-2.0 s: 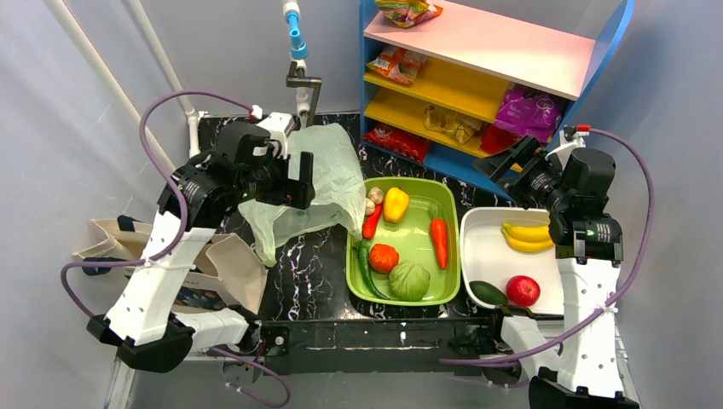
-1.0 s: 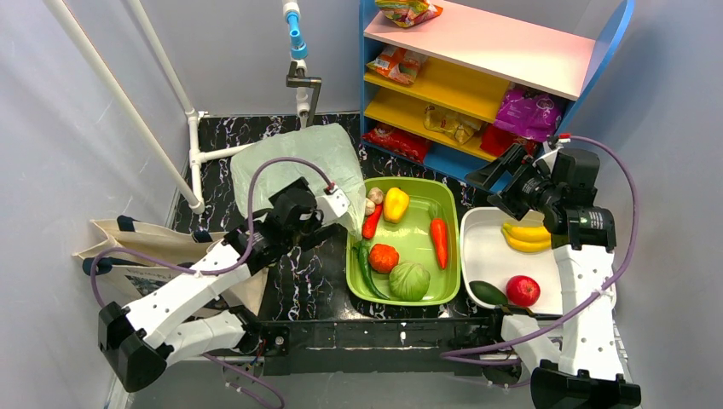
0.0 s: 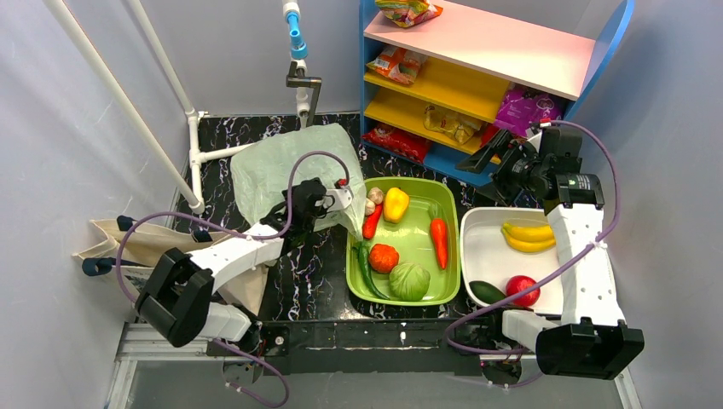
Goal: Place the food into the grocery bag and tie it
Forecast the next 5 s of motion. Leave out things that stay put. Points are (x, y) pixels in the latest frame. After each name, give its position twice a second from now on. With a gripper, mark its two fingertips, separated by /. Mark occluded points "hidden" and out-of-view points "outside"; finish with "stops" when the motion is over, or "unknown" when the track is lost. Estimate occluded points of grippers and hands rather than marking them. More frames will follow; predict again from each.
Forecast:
pale green plastic bag: (299, 184) (314, 200) (318, 217) (315, 231) (314, 238) (314, 238) (311, 234) (308, 210) (320, 205) (334, 226) (337, 224)
green cabbage: (409, 280) (409, 280) (409, 280) (409, 280) (409, 280) (409, 280) (412, 257) (420, 220) (422, 207) (420, 202) (395, 204)
robot's left gripper: (297, 189)/(302, 199) (303, 164)/(303, 164) (311, 169)/(311, 169) (307, 197)/(307, 197) (312, 228)/(312, 228) (318, 232)/(318, 232) (320, 231)/(320, 231) (315, 197)/(315, 197) (313, 168)/(313, 168) (325, 217)/(325, 217) (332, 213)/(332, 213)
robot's right gripper: (458, 164)/(477, 187) (443, 163)/(465, 182) (423, 219)/(453, 224) (422, 261)/(451, 267) (410, 269)/(437, 276) (402, 272)/(428, 280) (410, 274)/(420, 276) (416, 229)/(428, 231) (423, 206)/(436, 207) (424, 202)/(437, 203) (403, 196)/(414, 195)

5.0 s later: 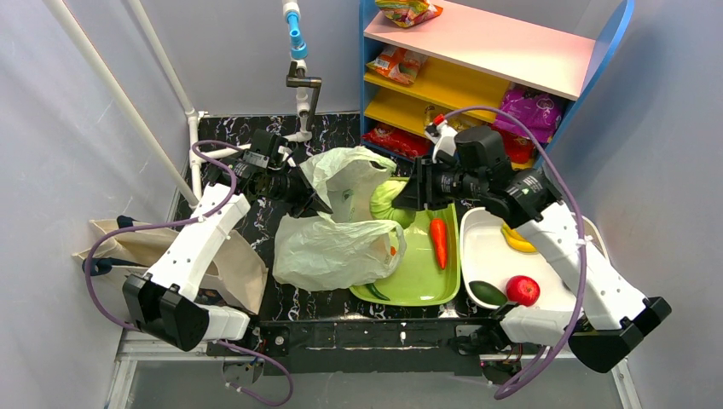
green cabbage: (393, 204) (374, 209) (362, 206) (351, 202) (346, 203) (344, 204) (345, 204) (374, 223) (412, 241) (411, 238) (409, 229)
robot's right gripper: (394, 202)/(405, 200) (374, 206)/(385, 204) (366, 198)/(377, 196) (350, 199)/(370, 195) (343, 204)/(365, 199) (323, 198)/(347, 185) (325, 206)/(348, 191) (328, 202)/(350, 185) (330, 184)/(356, 166) (377, 190)/(410, 180) (413, 241)/(446, 238)

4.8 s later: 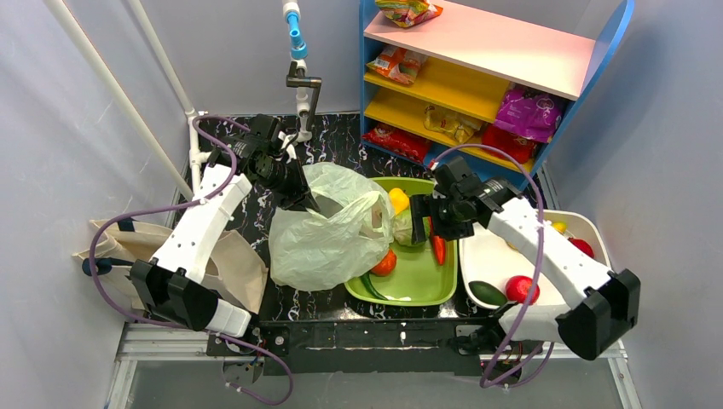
pale green plastic bag: (328, 229) (327, 229) (326, 228) (316, 218) (314, 217) (323, 221) (318, 222) (315, 219) (316, 220) (322, 224) (323, 226)
green cabbage: (408, 228) (410, 229) (412, 229) (412, 201) (389, 203) (362, 189) (340, 207) (322, 208) hidden hidden hidden
robot's left gripper: (319, 211)/(319, 211) (318, 210)/(318, 210) (314, 209)/(314, 209) (292, 221)/(292, 221) (304, 210)/(304, 210) (305, 202)/(305, 202) (302, 196)/(302, 196) (297, 197)/(297, 197) (308, 197)/(308, 197) (319, 204)/(319, 204) (315, 208)/(315, 208)
robot's right gripper: (413, 241)/(445, 238) (403, 228)/(434, 229) (409, 231)/(424, 231) (411, 203)/(426, 203) (386, 202)/(400, 200) (358, 206)/(371, 202) (331, 218)/(344, 212) (312, 230)/(332, 218) (313, 242)/(334, 228) (304, 221)/(324, 205) (328, 192)/(354, 174)

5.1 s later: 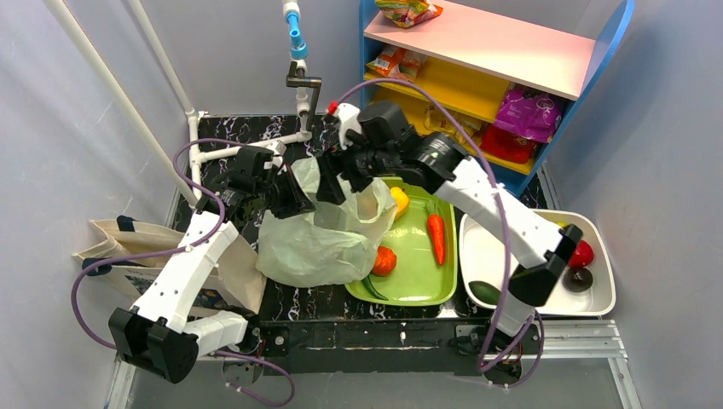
small orange-red pumpkin: (382, 261) (382, 261) (382, 261) (382, 261) (382, 261) (384, 261) (378, 239) (351, 214) (335, 226) hidden (312, 234)
robot's right gripper: (317, 195)/(341, 176) (389, 239)/(418, 225) (388, 268)/(414, 258) (373, 263)/(399, 253) (369, 265)/(394, 255) (378, 267)/(402, 257) (401, 253)/(426, 242) (368, 218)/(392, 205) (323, 240)/(343, 224) (309, 249)/(327, 229) (306, 219)/(326, 195)

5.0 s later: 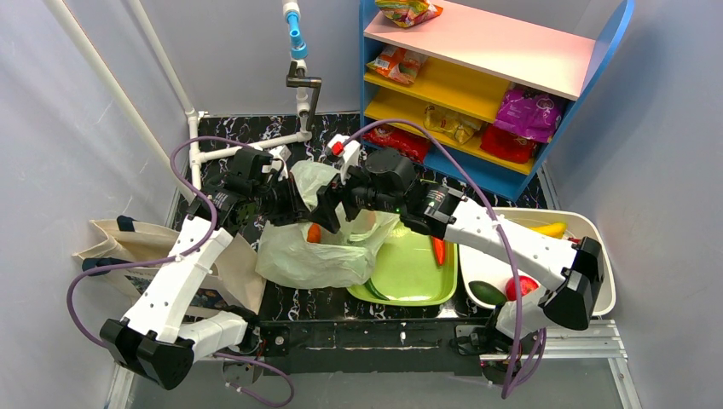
pale green plastic bag: (320, 232) (318, 231) (317, 230) (317, 230) (328, 219) (329, 211) (330, 206) (332, 202) (330, 198) (331, 194) (327, 200)
small orange-red pumpkin: (312, 234) (312, 233) (312, 232) (313, 231) hidden (336, 227) (335, 226) (335, 223) hidden (337, 215) (332, 224)
robot's left gripper: (314, 218)/(314, 218) (315, 218)/(315, 218) (317, 217)/(317, 217) (318, 213)/(318, 213) (330, 152)/(330, 152) (311, 158)/(342, 156) (306, 226)/(333, 241) (338, 238)/(364, 255) (355, 229)/(358, 230) (329, 187)/(329, 187) (285, 187)/(285, 187)
robot's right gripper: (308, 215)/(328, 190) (354, 233)/(377, 210) (341, 239)/(362, 218) (346, 233)/(346, 233) (346, 202)/(346, 202) (348, 208)/(348, 208) (348, 202)/(348, 202) (351, 198)/(351, 198) (358, 197)/(358, 197) (350, 179)/(350, 179) (335, 162)/(335, 162)

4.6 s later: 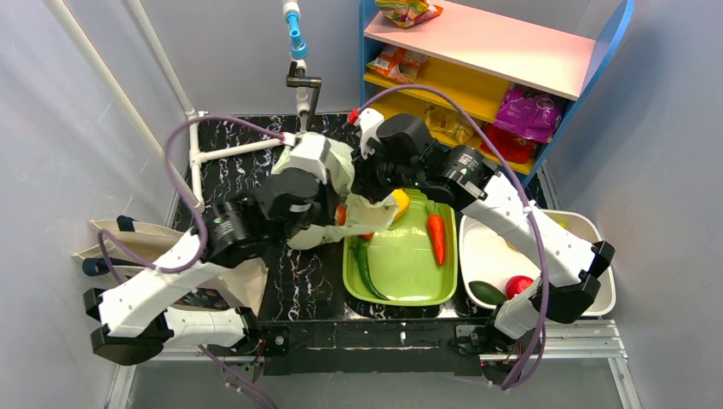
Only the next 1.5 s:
pale green plastic bag: (331, 193) (326, 202) (322, 210) (317, 219)
small orange-red pumpkin: (337, 215) (331, 227) (326, 240) (320, 252)
robot's left gripper: (340, 197)/(340, 197) (288, 178)/(288, 178) (263, 214)/(263, 214) (255, 214)/(284, 218)
robot's right gripper: (353, 187)/(353, 187) (338, 163)/(338, 163) (325, 161)/(325, 161) (334, 151)/(336, 149)

